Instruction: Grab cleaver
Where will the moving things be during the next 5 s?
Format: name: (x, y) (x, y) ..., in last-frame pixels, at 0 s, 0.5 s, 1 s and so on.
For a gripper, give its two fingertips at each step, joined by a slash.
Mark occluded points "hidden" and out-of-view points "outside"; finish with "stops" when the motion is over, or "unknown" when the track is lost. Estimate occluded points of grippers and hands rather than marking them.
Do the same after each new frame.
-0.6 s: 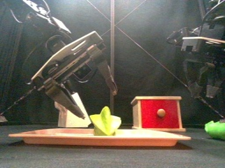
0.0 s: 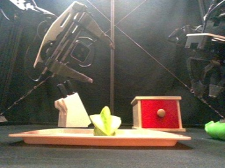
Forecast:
left gripper: (92, 82)/(114, 49) (94, 74)/(108, 46) (95, 67)/(102, 44) (86, 61)/(90, 43) (79, 56)/(83, 41) (78, 36)/(81, 21) (75, 40)/(81, 29) (66, 41)/(74, 32) (58, 50)/(67, 45) (55, 66)/(65, 64) (55, 79)/(66, 76)
right gripper: (198, 97)/(213, 97) (190, 96)/(205, 96) (183, 95)/(197, 95) (157, 92)/(170, 93) (142, 91)/(153, 93) (133, 87)/(143, 88) stops

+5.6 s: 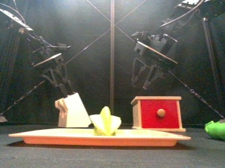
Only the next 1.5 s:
left gripper: (57, 86)/(66, 82) (56, 88)/(65, 83) (58, 88)/(65, 84) (59, 90)/(63, 87)

